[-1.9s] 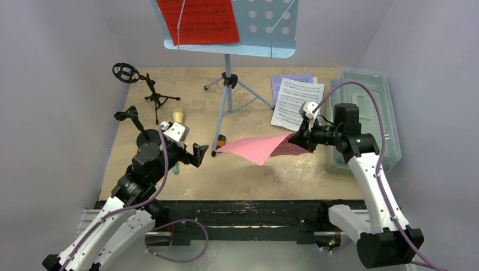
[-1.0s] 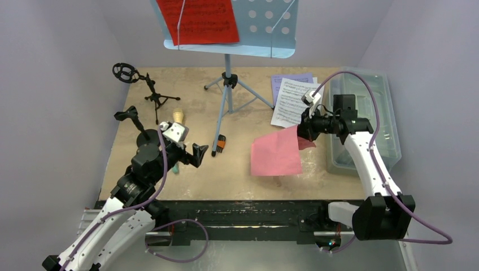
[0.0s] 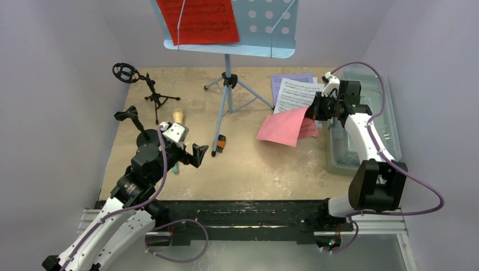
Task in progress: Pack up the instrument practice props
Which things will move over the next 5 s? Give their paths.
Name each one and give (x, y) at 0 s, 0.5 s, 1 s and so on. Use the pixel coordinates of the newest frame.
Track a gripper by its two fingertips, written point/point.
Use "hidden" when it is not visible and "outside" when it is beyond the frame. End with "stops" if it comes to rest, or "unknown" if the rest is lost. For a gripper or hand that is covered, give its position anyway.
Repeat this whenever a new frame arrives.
pink music sheet: (287, 127) (290, 125) (293, 123) (296, 118) (298, 114) (296, 113) (294, 114) (292, 117) (294, 112) (291, 104) (297, 99)
robot's right gripper: (305, 115)/(305, 115) (307, 114)/(307, 114) (309, 109)/(314, 110) (306, 110)/(307, 110) (316, 100)/(316, 100) (315, 99)/(315, 100) (313, 100)/(313, 100) (308, 107)/(309, 107) (310, 96)/(310, 97) (308, 103)/(309, 103) (328, 91)/(328, 92)

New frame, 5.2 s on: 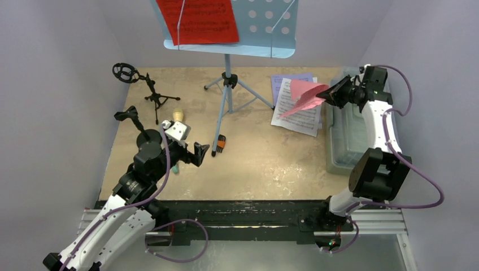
pink music sheet: (305, 97) (299, 90) (297, 102) (300, 109) stops
robot's left gripper: (188, 132)/(209, 144) (188, 132)/(209, 144) (187, 131)/(208, 144) (188, 132)/(209, 145) (189, 133)/(209, 146) (192, 133)/(211, 144) (188, 127)/(206, 135) (177, 112)/(194, 123) (180, 115)/(199, 126) (184, 130)/(204, 140) (185, 139)/(206, 146)
robot's right gripper: (318, 95)/(318, 96) (307, 94)/(307, 95) (306, 101)/(307, 101) (310, 101)/(322, 100) (309, 106)/(328, 100) (303, 122)/(318, 110) (299, 129)/(313, 114) (299, 131)/(313, 115) (308, 133)/(321, 110) (303, 134)/(312, 105) (288, 132)/(292, 100)

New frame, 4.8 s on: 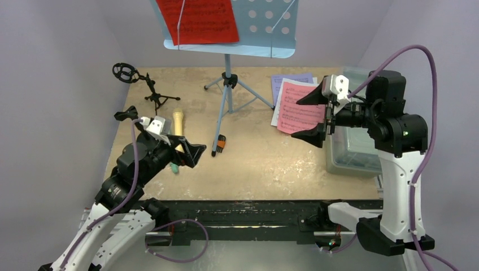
robot's right gripper: (292, 133)/(297, 102) (273, 135)/(272, 101) (254, 133)/(251, 98) (238, 131)/(234, 95) (210, 85)/(226, 50) (221, 33)/(248, 12) (210, 26)/(238, 9) (205, 21)/(233, 8) (196, 26)/(222, 11) (199, 11)/outside outside

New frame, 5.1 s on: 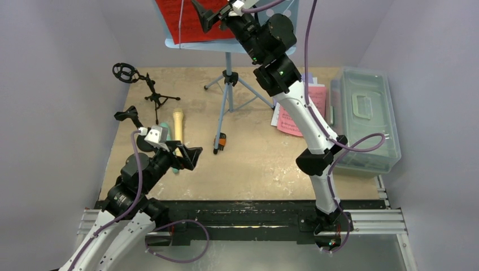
red music sheet: (197, 17) (195, 16) (219, 9) (256, 11) (235, 55) (250, 114) (257, 137) (264, 157) (273, 165) (282, 158) (288, 148)
robot's right gripper: outside outside outside outside (265, 35)/(266, 35) (269, 73)/(270, 72) (277, 105)/(277, 104) (284, 130)/(284, 130) (286, 145)/(286, 144) (288, 143)/(288, 142) (292, 132)/(292, 132)

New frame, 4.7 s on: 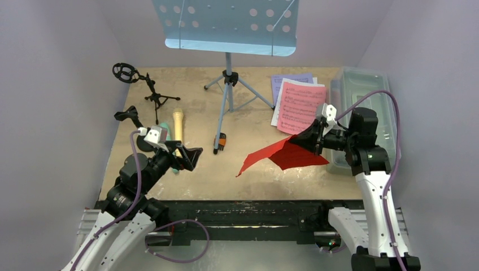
red music sheet: (285, 154) (291, 142) (293, 118) (296, 100) (300, 98) (305, 105) stops
robot's left gripper: (181, 141)/(202, 148) (181, 141)/(201, 148) (182, 141)/(202, 148) (182, 141)/(202, 148) (182, 141)/(202, 148) (182, 141)/(202, 147) (182, 141)/(202, 147) (182, 141)/(202, 148) (182, 140)/(202, 147) (188, 138)/(207, 144) (199, 130)/(216, 137)
robot's right gripper: (289, 139)/(290, 139) (294, 126)/(294, 125) (303, 108)/(303, 107) (309, 90)/(309, 90) (312, 89)/(313, 89) (311, 89)/(318, 90) (307, 82)/(322, 81) (294, 99)/(312, 89) (290, 124)/(306, 107) (285, 142)/(295, 120) (285, 148)/(292, 124)

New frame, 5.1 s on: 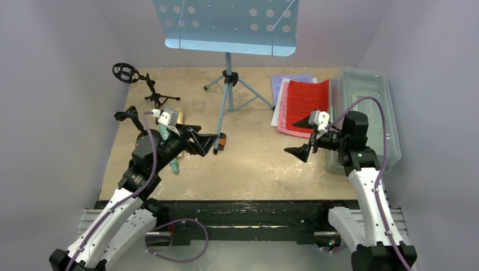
light blue music stand: (228, 60) (228, 60) (228, 60) (228, 60) (228, 60) (228, 60) (228, 60) (229, 64) (230, 68) (231, 71) (232, 74)
robot's left gripper: (201, 127)/(217, 134) (203, 123)/(220, 130) (203, 112)/(221, 121) (198, 106)/(219, 117) (197, 107)/(218, 117) (199, 109)/(220, 118) (213, 102)/(228, 108) (223, 105)/(226, 107) (226, 116)/(228, 117) (232, 124)/(234, 125) (232, 127)/(234, 127)
robot's right gripper: (285, 148)/(292, 125) (285, 149)/(292, 125) (285, 149)/(292, 125) (285, 149)/(292, 125) (285, 149)/(292, 126) (284, 149)/(291, 126) (284, 149)/(292, 126) (284, 150)/(291, 126) (282, 150)/(288, 128) (264, 130)/(271, 122) (241, 105)/(246, 103)

